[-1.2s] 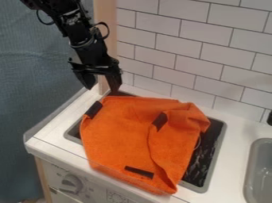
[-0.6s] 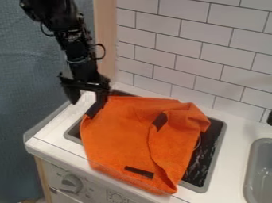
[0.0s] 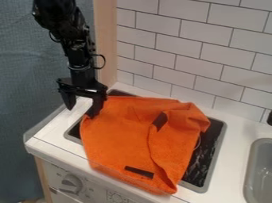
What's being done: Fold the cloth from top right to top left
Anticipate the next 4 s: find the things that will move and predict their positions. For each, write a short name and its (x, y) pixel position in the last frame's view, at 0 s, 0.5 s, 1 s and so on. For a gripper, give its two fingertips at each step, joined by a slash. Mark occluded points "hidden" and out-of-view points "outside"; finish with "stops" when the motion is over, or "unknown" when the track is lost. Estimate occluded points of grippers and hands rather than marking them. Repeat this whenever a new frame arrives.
orange cloth: (141, 137) (140, 137) (136, 136) (133, 135) (140, 137) (147, 140) (150, 143) stops
black robot gripper: (70, 110)/(93, 116) (77, 115)/(95, 119) (82, 112)/(93, 114) (87, 108)/(92, 109) (117, 102)/(121, 102) (148, 114)/(152, 114) (162, 130)/(171, 132) (156, 134)/(178, 141) (153, 135)/(181, 145)

